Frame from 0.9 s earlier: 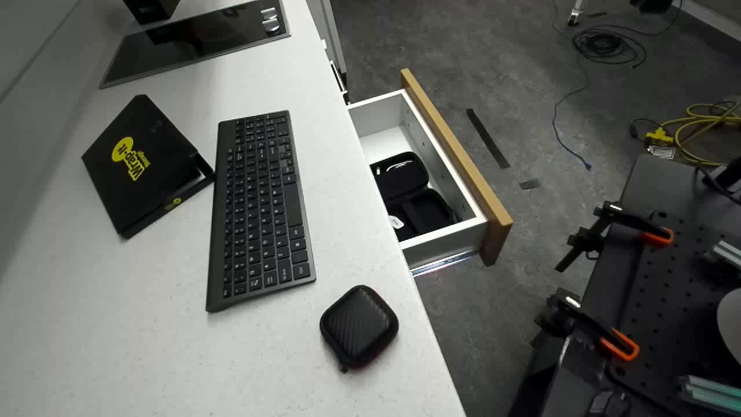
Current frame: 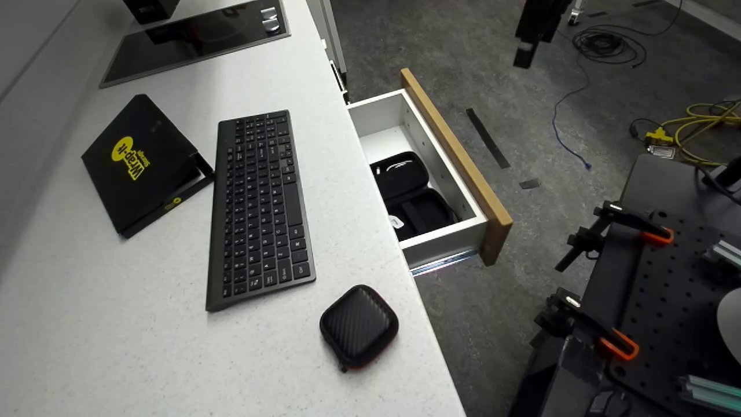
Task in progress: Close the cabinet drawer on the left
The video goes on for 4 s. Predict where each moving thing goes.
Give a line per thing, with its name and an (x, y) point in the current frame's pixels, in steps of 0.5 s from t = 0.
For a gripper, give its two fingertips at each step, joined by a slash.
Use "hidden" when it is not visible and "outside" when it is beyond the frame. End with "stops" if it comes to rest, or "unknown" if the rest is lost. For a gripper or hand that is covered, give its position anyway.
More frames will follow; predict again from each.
white drawer with wooden front: (419, 174) (419, 174) (419, 174) (419, 174) (418, 174) (393, 182) (358, 192) (354, 194) (338, 199)
black robot gripper: (522, 65)/(545, 41) (493, 98)/(521, 76) (487, 99)/(517, 78) (477, 115)/(510, 96) (449, 124)/(479, 110) (421, 137)/(450, 125) (393, 156)/(420, 140) (390, 157)/(418, 142) (375, 162)/(403, 146)

